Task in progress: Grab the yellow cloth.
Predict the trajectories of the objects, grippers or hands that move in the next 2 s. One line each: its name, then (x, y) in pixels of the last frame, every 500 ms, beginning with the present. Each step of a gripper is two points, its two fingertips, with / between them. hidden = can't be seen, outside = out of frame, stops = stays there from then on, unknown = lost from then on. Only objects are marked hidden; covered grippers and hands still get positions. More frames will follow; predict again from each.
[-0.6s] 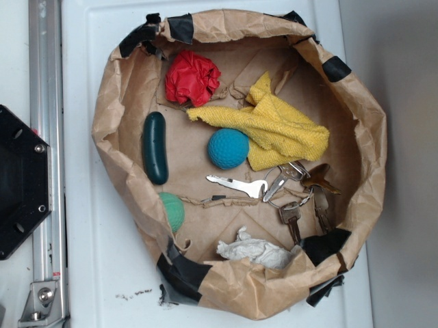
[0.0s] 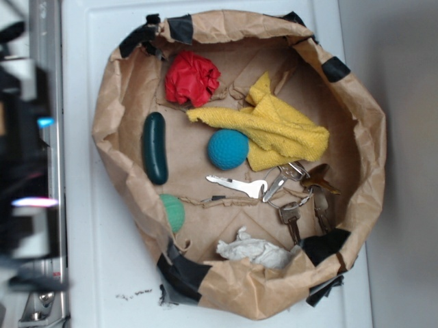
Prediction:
yellow cloth: (274, 130) (274, 130) (281, 141) (291, 140) (257, 133)
green ball: (165, 215) (165, 215) (183, 218) (192, 220) (189, 218)
blue ball: (228, 148) hidden (234, 163) (238, 154) (205, 143)
black robot gripper: outside (216, 145)/(227, 84) (259, 151)/(268, 110) (278, 137)/(282, 119) (227, 125)/(231, 109)

